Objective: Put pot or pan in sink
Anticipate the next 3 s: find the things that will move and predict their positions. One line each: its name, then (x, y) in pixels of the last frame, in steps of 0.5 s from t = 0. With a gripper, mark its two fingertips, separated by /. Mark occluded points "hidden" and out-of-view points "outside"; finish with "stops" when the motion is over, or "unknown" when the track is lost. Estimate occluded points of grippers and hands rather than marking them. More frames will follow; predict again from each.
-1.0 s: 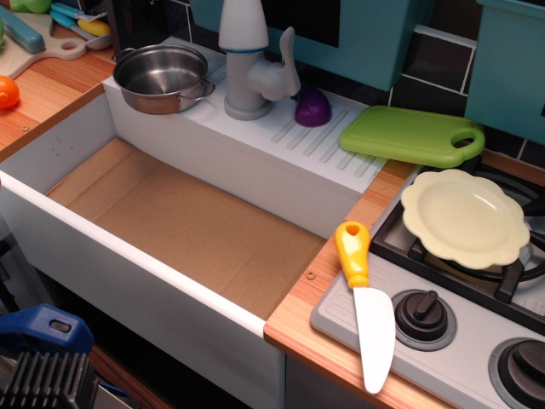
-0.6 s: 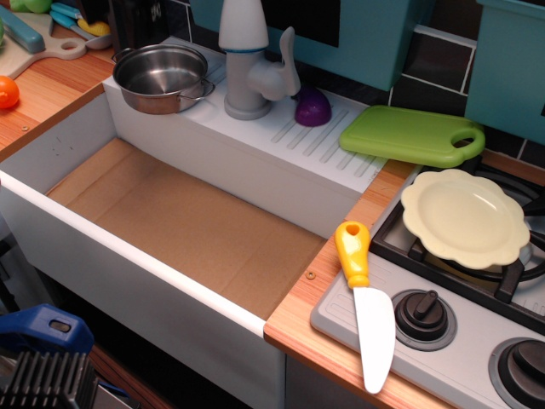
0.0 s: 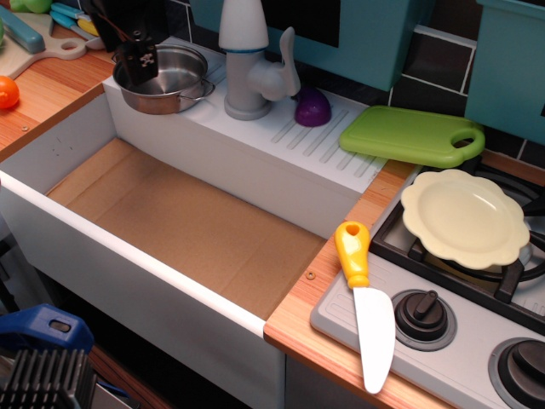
small steel pot: (161, 78) (161, 78) (161, 78) (161, 78) (161, 78) (157, 78) (127, 87)
black robot gripper: (146, 80)/(156, 41) (149, 84)/(157, 45) (156, 97)/(160, 57) (168, 117)/(167, 70) (174, 124)/(170, 76) (170, 119)/(166, 87) (161, 118)/(154, 108)

